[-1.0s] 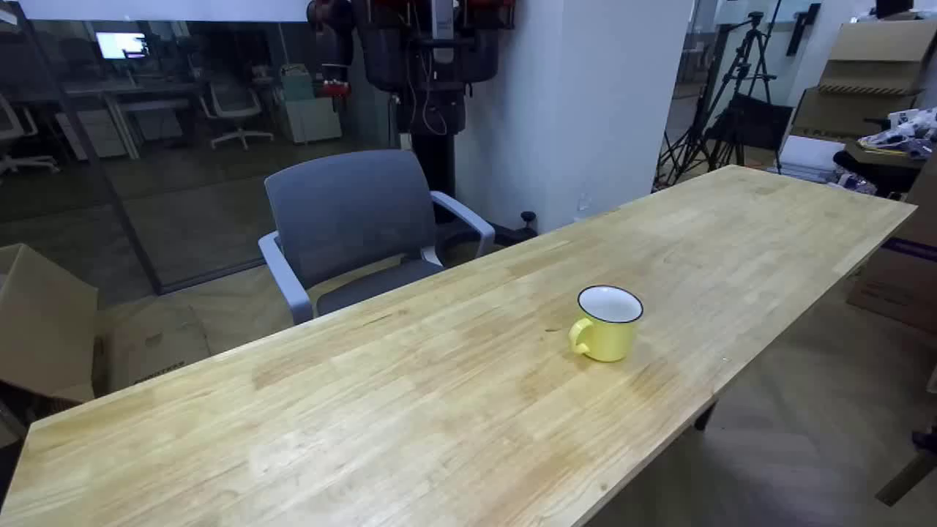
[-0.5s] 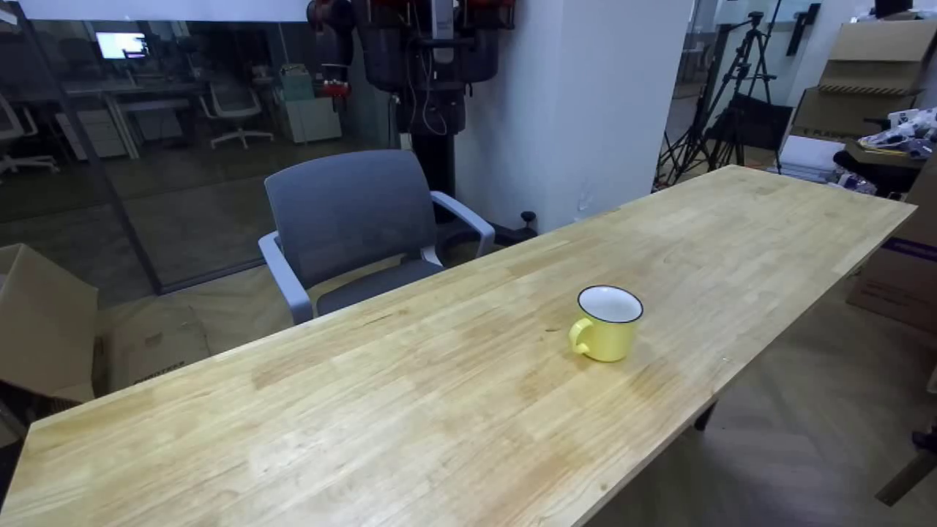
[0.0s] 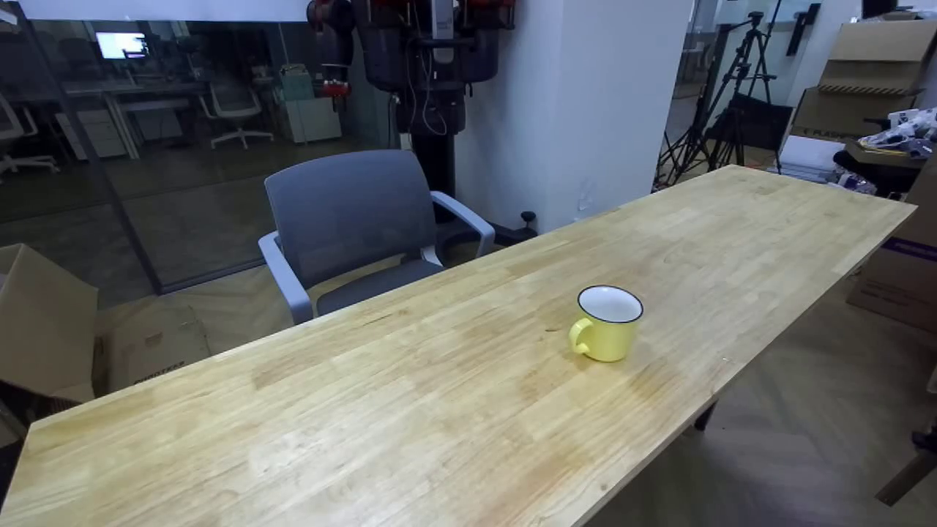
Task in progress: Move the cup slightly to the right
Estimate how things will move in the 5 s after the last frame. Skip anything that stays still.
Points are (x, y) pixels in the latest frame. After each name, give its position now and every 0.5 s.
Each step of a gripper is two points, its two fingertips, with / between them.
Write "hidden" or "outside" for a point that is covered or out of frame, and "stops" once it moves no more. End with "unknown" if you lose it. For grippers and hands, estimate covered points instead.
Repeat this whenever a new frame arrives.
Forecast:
gripper: outside/(880, 11) (802, 18)/(760, 35) (714, 113)/(703, 124) (706, 137)/(702, 152) (662, 162)/(654, 185) (612, 227)/(605, 251) (612, 234)/(605, 259) (611, 260)/(607, 287) (615, 280)/(613, 309) (614, 296)/(613, 313) (611, 300)/(611, 303)

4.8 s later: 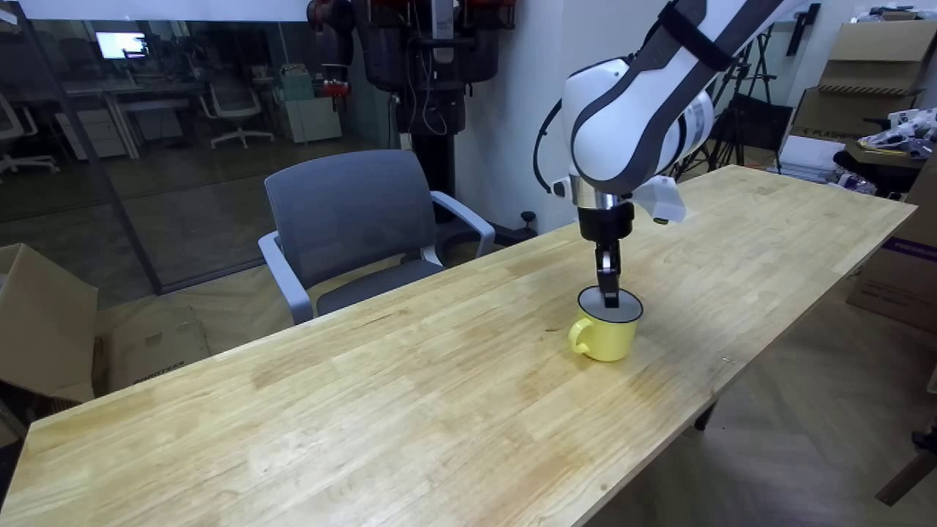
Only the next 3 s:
yellow enamel mug: (608, 324) (609, 323) (608, 313) (615, 305) (623, 296) stops
gripper: (612, 299)/(612, 307) (610, 299)/(610, 303) (614, 290)/(613, 293) (630, 273)/(628, 274) (642, 276)/(640, 277) (643, 279)/(640, 279) (644, 272)/(630, 273)

